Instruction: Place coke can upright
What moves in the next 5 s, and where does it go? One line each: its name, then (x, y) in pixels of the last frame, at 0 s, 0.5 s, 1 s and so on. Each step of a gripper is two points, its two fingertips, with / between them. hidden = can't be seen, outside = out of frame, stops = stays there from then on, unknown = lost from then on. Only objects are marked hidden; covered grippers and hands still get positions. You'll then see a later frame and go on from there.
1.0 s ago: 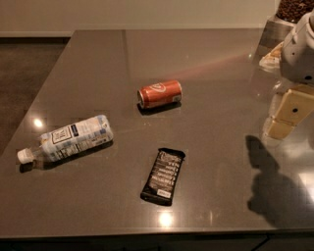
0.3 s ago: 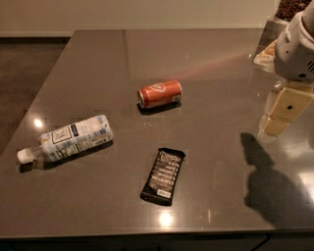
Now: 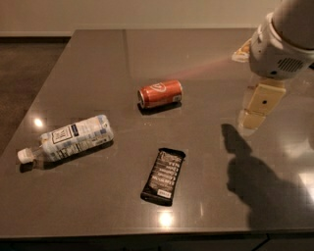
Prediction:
red coke can: (160, 94) (160, 94) (160, 94) (160, 94) (160, 94) (160, 94) (160, 94) (159, 90) (159, 84) (157, 80) (152, 76)
robot gripper: (246, 132)/(235, 59) (211, 122)/(197, 57) (184, 115)/(166, 56) (162, 113)/(143, 60) (155, 117)/(136, 69) (155, 120)/(138, 75) (158, 119)/(143, 76) (155, 107)/(145, 77) (152, 99)/(146, 75) (148, 90)/(144, 68) (139, 81)/(140, 61)

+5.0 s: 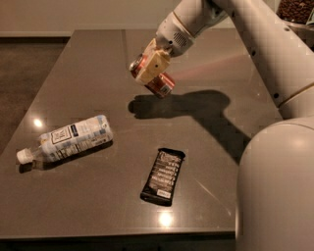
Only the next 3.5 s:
red coke can: (152, 76) (149, 76) (146, 81) (143, 79) (143, 76) (144, 76) stops
robot gripper: (139, 81)/(140, 61) (134, 76)/(137, 59) (130, 78)/(134, 62) (128, 74)/(133, 60) (130, 71)/(136, 58) (131, 71)/(138, 58) stops

